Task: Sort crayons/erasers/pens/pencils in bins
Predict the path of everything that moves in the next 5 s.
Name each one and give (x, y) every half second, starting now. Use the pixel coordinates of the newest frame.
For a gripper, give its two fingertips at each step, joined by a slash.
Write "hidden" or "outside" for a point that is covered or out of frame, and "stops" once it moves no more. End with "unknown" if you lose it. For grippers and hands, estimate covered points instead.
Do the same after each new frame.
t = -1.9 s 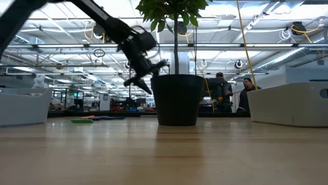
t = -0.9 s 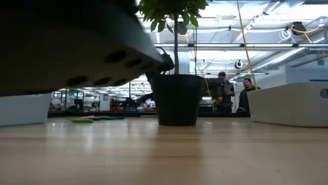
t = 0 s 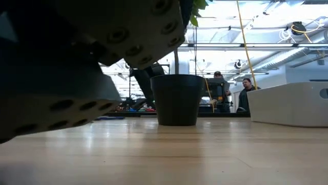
potted plant in black pot: (177, 72) (177, 72) (177, 72) (177, 72) (177, 72) (177, 72) (177, 72) (177, 72) (177, 72) (177, 72) (168, 72)
gray pen: (151, 116) (151, 116) (151, 116) (151, 116) (151, 116) (149, 116) (147, 116) (146, 117) (146, 117) (140, 103) (99, 71)
black pen: hidden hidden (140, 117) (128, 117) (120, 117) (117, 117) stops
robot's left gripper: (166, 116)/(166, 116) (159, 117)/(160, 117) (155, 107)/(156, 107) (157, 110)/(157, 110) (159, 115)/(159, 115) (148, 113)/(148, 113) (149, 110)/(152, 109) (144, 120)/(145, 121) (142, 123)/(142, 123) (143, 108)/(143, 108) (119, 66)/(120, 65)

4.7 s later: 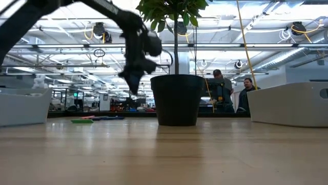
potted plant in black pot: (177, 72) (163, 72) (152, 72) stops
gray pen: (135, 94) (76, 56) (28, 25) hidden hidden hidden hidden hidden hidden hidden hidden
robot's left gripper: (135, 96)/(136, 96) (101, 45)/(101, 44) (11, 26)/(11, 25) outside outside outside outside (57, 64)/(65, 65) (104, 102)/(111, 100) (112, 119)/(119, 119) (115, 122)/(117, 122)

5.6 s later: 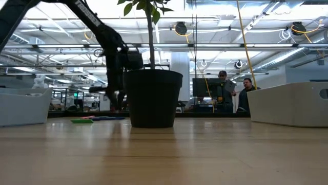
black pen: (117, 111) (107, 72) (34, 24) hidden hidden hidden hidden hidden hidden hidden hidden
purple eraser: (94, 119) (94, 119) (94, 119) (94, 119) (94, 119) (94, 119) (94, 119) (94, 119) (94, 119) (94, 119) (86, 119)
robot's left gripper: (118, 114)/(119, 114) (109, 75)/(110, 75) (40, 30)/(41, 29) outside outside outside (44, 35)/(54, 32) (83, 94)/(94, 91) (110, 120)/(118, 120) (107, 124)/(109, 124) (106, 117)/(107, 117)

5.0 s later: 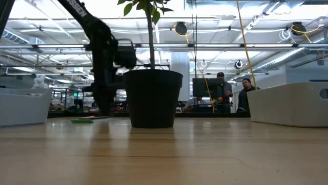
potted plant in black pot: (152, 72) (152, 72) (115, 72) (116, 72) (116, 72) (116, 72) (120, 72) (140, 72) (157, 72) stops
blue pen: (106, 115) (90, 71) hidden hidden hidden hidden hidden hidden hidden hidden hidden
robot's left gripper: (106, 117)/(107, 117) (92, 75)/(93, 75) outside outside outside (12, 33)/(0, 25) (70, 88)/(65, 85) (115, 86)/(114, 81) (121, 102)/(122, 99) (95, 92)/(94, 88) (88, 113)/(84, 112)

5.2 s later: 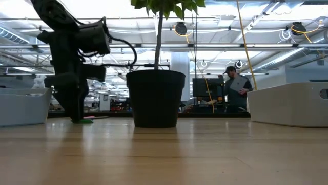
green eraser: (82, 121) (79, 121) (76, 120) (91, 61) hidden hidden hidden hidden hidden hidden hidden
robot's left gripper: (82, 121)/(78, 122) (76, 129)/(76, 129) (75, 121)/(75, 121) (92, 67)/(93, 65) outside outside outside outside outside outside outside
robot's right gripper: outside outside outside outside/(241, 5) outside outside outside outside outside outside outside

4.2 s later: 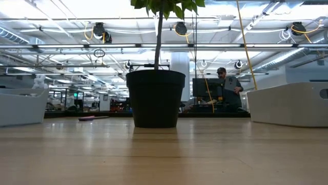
purple eraser: (86, 119) (86, 119) (86, 119) (86, 119) (86, 119) (86, 119) (86, 119) (86, 119) (87, 119) (113, 60) hidden
robot's left gripper: outside outside outside outside outside (68, 39)/(78, 38) (77, 107)/(94, 106) (79, 124)/(94, 124) (84, 124)/(88, 124) (115, 70)/(118, 69) outside

